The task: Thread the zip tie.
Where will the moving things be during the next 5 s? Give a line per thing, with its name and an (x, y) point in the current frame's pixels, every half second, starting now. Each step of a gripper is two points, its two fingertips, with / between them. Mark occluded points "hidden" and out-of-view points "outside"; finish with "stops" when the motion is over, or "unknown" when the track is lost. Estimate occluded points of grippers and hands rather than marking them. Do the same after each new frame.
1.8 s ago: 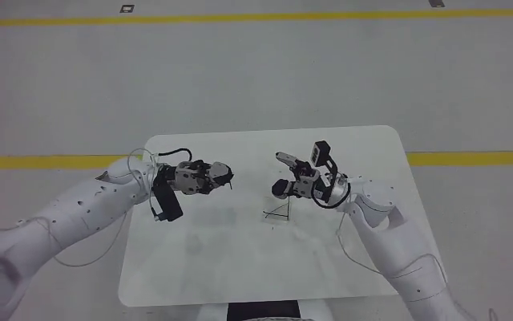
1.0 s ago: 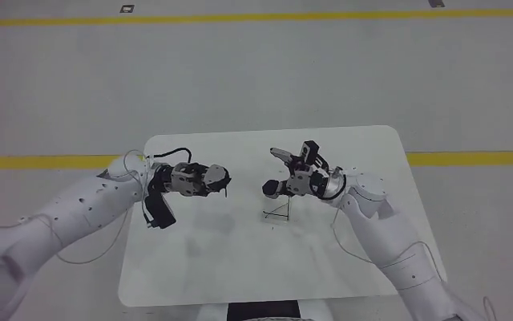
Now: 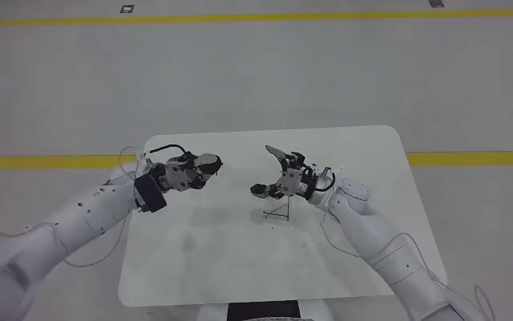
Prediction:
black zip tie: (214, 163) (208, 155) (201, 147) (202, 148) (202, 148) (202, 148) (202, 148) (202, 148) (202, 148) (201, 146) (201, 140)
robot's left gripper: (221, 165)/(221, 165) (216, 154)/(216, 155) (205, 146)/(205, 146) (206, 148)/(207, 148) (206, 148)/(207, 148) (206, 148)/(207, 148) (206, 148)/(207, 148) (206, 148)/(207, 148) (206, 148)/(207, 148) (199, 140)/(199, 141) (202, 137)/(202, 138)
robot's right gripper: (269, 143)/(251, 191) (271, 141)/(249, 190) (269, 133)/(241, 179) (268, 135)/(239, 181) (267, 128)/(238, 176) (267, 127)/(241, 167) (265, 131)/(242, 165) (251, 146)/(246, 160) (241, 148)/(247, 150) (234, 152)/(241, 148) (227, 155)/(236, 147)

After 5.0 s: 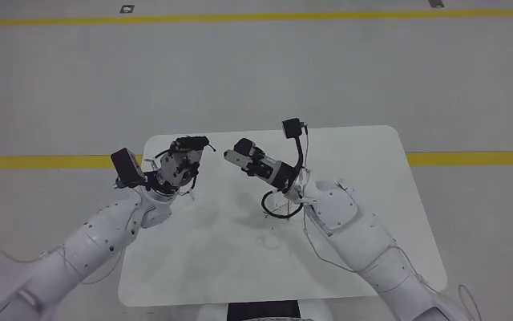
black zip tie: (201, 140) (201, 139) (201, 139) (201, 139) (201, 139) (201, 139) (202, 138) (206, 133) (206, 132) (210, 131) (221, 136)
robot's left gripper: (202, 137)/(202, 138) (202, 136)/(202, 137) (202, 136)/(202, 137) (202, 136)/(202, 137) (202, 136)/(202, 137) (202, 136)/(202, 137) (202, 136)/(202, 137) (186, 117)/(215, 166) (174, 116)/(209, 170) (180, 127)/(211, 185) (166, 131)/(195, 191)
robot's right gripper: (227, 155)/(236, 147) (216, 155)/(227, 145) (211, 152)/(219, 146) (211, 153)/(217, 148) (211, 153)/(215, 148) (212, 150)/(212, 149) (211, 150)/(211, 149) (218, 145)/(218, 145) (221, 144)/(222, 143) (227, 142)/(227, 142) (242, 136)/(243, 135)

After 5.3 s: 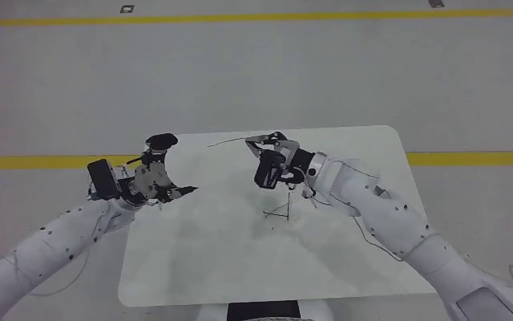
black zip tie: (228, 140) (227, 145) (227, 150) (218, 154) (213, 162) (213, 163) (214, 166) (213, 168) stops
robot's left gripper: (167, 132)/(194, 192) (184, 135)/(209, 194) (191, 138)/(216, 195) (189, 135)/(217, 191) (195, 137)/(222, 194) (199, 135)/(226, 191) (210, 145)/(226, 178) (218, 152)/(226, 169) (223, 158)/(226, 165) (225, 161)/(228, 167) (226, 162)/(228, 166)
robot's right gripper: (246, 140)/(246, 140) (243, 144)/(244, 143) (244, 148)/(244, 147) (235, 155)/(235, 154) (231, 161)/(232, 160) (232, 160)/(232, 160) (234, 164)/(234, 163) (232, 165)/(232, 164) stops

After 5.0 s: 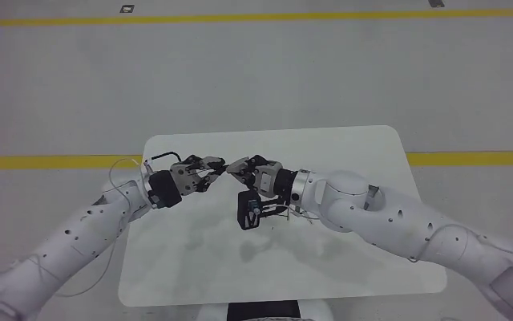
black zip tie: (210, 169) (210, 171) (207, 169) (204, 168) (202, 167) (197, 160) (199, 160) (197, 156) (196, 152) stops
robot's left gripper: (226, 162)/(228, 166) (228, 166)/(228, 166) (225, 162)/(225, 162) (219, 169)/(219, 169) (214, 163)/(214, 164) (213, 157)/(213, 157) (214, 158)/(214, 158) (210, 146)/(210, 147) stops
robot's right gripper: (229, 168)/(229, 167) (228, 171)/(228, 170) (239, 182)/(245, 138) (253, 188)/(267, 134) (253, 188)/(267, 134) (253, 188)/(267, 134) (253, 188)/(267, 134) (253, 188)/(267, 134) (255, 187)/(269, 134) (258, 204)/(272, 156) (261, 201)/(283, 166)

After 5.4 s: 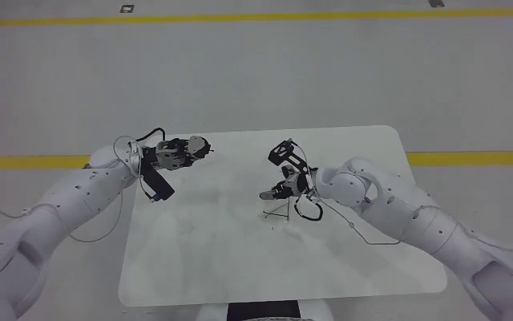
robot's right gripper: (260, 198)/(286, 173) (260, 198)/(286, 173) (261, 199)/(291, 177) (266, 207)/(302, 194) (264, 207)/(300, 198) (260, 197)/(295, 196) (260, 192)/(295, 192) (260, 190)/(295, 190) (266, 197)/(302, 193) (260, 207)/(295, 202) (258, 208)/(294, 203)

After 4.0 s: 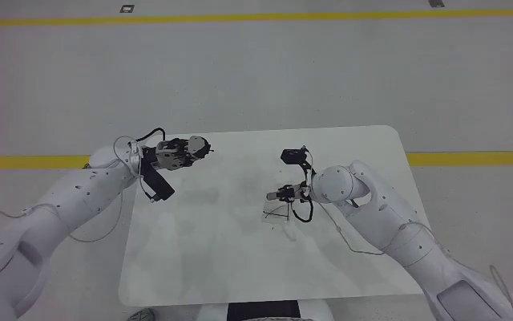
robot's right gripper: (266, 197)/(302, 193) (260, 207)/(295, 202) (258, 208)/(294, 203) (252, 211)/(289, 206) (258, 209)/(295, 204) (260, 210)/(299, 203) (261, 211)/(293, 206) (272, 204)/(295, 198) (269, 216)/(297, 195) (269, 221)/(301, 192) (267, 222)/(295, 190)

